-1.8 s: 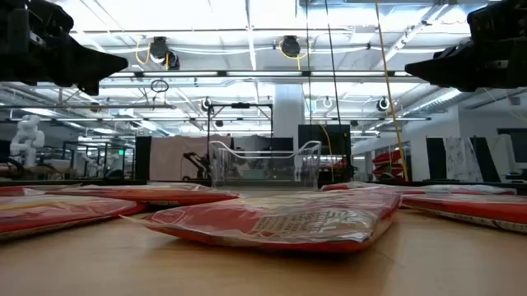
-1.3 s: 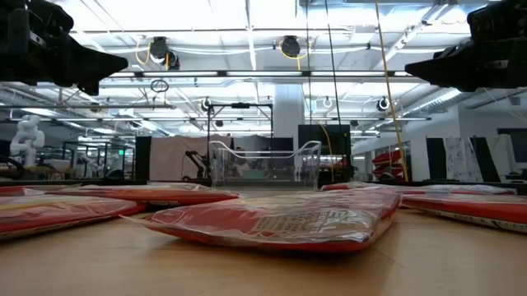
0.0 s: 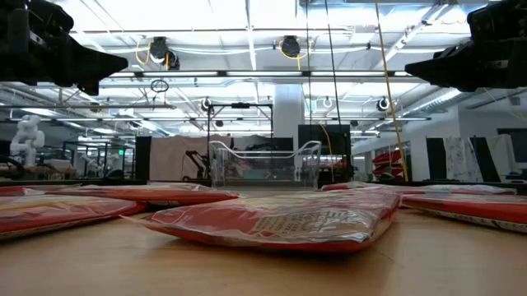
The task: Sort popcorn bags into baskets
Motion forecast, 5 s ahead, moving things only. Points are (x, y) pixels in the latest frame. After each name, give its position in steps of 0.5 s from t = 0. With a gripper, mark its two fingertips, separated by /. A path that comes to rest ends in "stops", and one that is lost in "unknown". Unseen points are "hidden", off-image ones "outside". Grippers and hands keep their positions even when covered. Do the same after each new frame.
robot's left gripper: (129, 64)/(128, 63) (129, 64)/(128, 63) (129, 63)/(128, 62) outside outside (159, 45)/(158, 43) (143, 105)/(142, 103) (150, 154)/(145, 163) (113, 176)/(109, 179) (93, 178)/(82, 180) (86, 190)/(79, 192)
robot's right gripper: (409, 80)/(409, 80) (409, 80)/(409, 80) (409, 80)/(409, 80) (409, 79)/(409, 79) (409, 80)/(409, 80) (407, 50)/(407, 50) outside (373, 34)/(373, 34) (372, 49)/(372, 49) (374, 55)/(374, 55) (372, 43)/(372, 43)

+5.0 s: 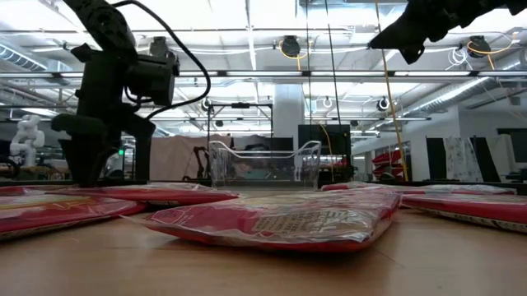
red popcorn bag: (156, 190) (160, 190) (164, 189) (166, 189) (169, 189) (176, 187) (203, 178) (214, 173) (227, 158) (249, 110) (283, 57)
robot's left gripper: (86, 190)/(79, 192) (92, 188)/(91, 188) (124, 169)/(124, 169) (122, 169)/(121, 170) (117, 194)/(108, 197) (137, 197)/(136, 197) (169, 171)/(169, 171) (177, 163)/(177, 163) (197, 147)/(197, 147) (199, 84)/(204, 80) (211, 47)/(217, 39)
robot's right gripper: (372, 43)/(372, 43) (366, 40)/(366, 40) (327, 72)/(327, 73) (282, 114)/(287, 128) (276, 107)/(281, 125) (276, 121)/(283, 134) (277, 167)/(286, 176) (254, 163)/(266, 182) (251, 153)/(252, 155) (273, 104)/(273, 105) (304, 41)/(305, 42)

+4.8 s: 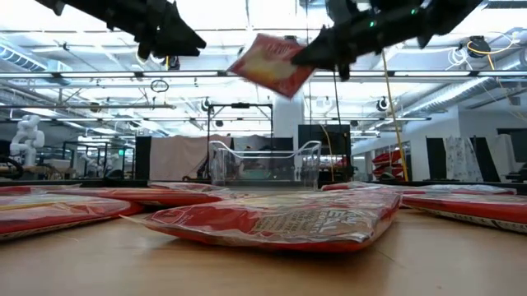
red popcorn bag: (273, 65) (296, 45) (286, 58) (276, 55) (274, 48) (263, 20) (254, 56) (256, 88) (246, 120) (240, 143) (240, 149)
robot's left gripper: (203, 53)/(208, 45) (227, 42)/(234, 32) (239, 40)/(248, 30) (258, 45)/(260, 37) (261, 32)/(262, 31) (251, 2)/(251, 2) (247, 41)/(247, 41) (255, 71)/(255, 71) (249, 102)/(249, 102) (245, 125)/(245, 125) (240, 129)/(239, 130)
robot's right gripper: (293, 58)/(294, 59) (312, 44)/(312, 45) (306, 55)/(306, 56) (296, 59)/(295, 59) (303, 58)/(304, 60) (334, 58)/(341, 65) (348, 94)/(351, 103) (349, 96)/(352, 106) stops

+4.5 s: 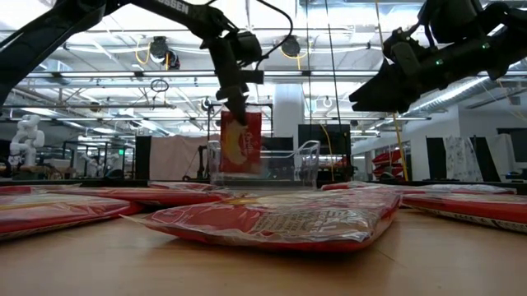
red popcorn bag: (240, 143) (240, 149) (240, 156) stops
red popcorn bag: (371, 189) (371, 189) (371, 189) (371, 189) (371, 189) (371, 189) (371, 189) (372, 189) (373, 172) (369, 152) (362, 136)
robot's left gripper: (245, 125)/(245, 125) (240, 129)/(239, 130) (242, 126)/(242, 129) (237, 93)/(239, 96) (263, 80)/(265, 78) (281, 75)/(284, 74) (280, 83)/(283, 81) (285, 74)/(287, 71) (290, 71)/(293, 68) (327, 93)/(337, 97) (334, 112)/(350, 116)
robot's right gripper: (350, 98)/(353, 107) (350, 98)/(353, 107) (350, 98)/(353, 107) (351, 102)/(354, 110) (369, 136)/(369, 135) (381, 157)/(374, 149) (395, 195)/(383, 184) (385, 192)/(385, 192) (381, 151)/(381, 151) (369, 101)/(369, 101) (363, 87)/(363, 87)

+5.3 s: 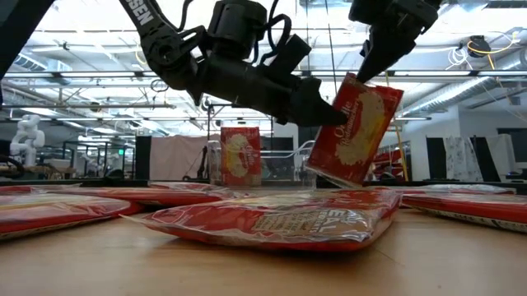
red popcorn bag: (355, 132) (354, 132) (282, 125) (283, 127) (291, 110) (311, 37) (318, 1) hidden hidden hidden hidden
robot's left gripper: (339, 118)/(347, 119) (336, 120)/(338, 120) (271, 110)/(272, 110) (267, 117)/(267, 116) (266, 85)/(268, 83) (237, 35)/(246, 26) (249, 4)/outside outside outside outside (279, 25)/(279, 24)
robot's right gripper: (356, 83)/(356, 83) (355, 79)/(354, 80) (332, 68)/(330, 73) (297, 104)/(296, 105) (298, 93)/(298, 93) (326, 33)/(326, 34) outside outside outside outside (317, 4)/(319, 23)

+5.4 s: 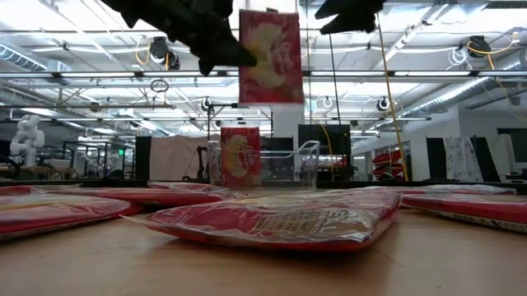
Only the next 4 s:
red popcorn bag: (271, 58) (256, 103) (254, 108) (259, 102) (268, 87) (277, 84) (284, 122) (287, 142) (289, 146)
robot's left gripper: (255, 67)/(255, 66) (242, 106)/(242, 106) (238, 110)/(238, 109) (242, 105)/(243, 103) (225, 71)/(236, 64) (215, 74)/(223, 70) stops
robot's right gripper: (314, 19)/(320, 32) (276, 51)/(279, 61) (272, 68)/(272, 74) (279, 76)/(278, 77) (292, 70)/(292, 70) (291, 62)/(291, 62) (292, 105)/(292, 105) (294, 119)/(294, 119) (299, 125)/(299, 125)

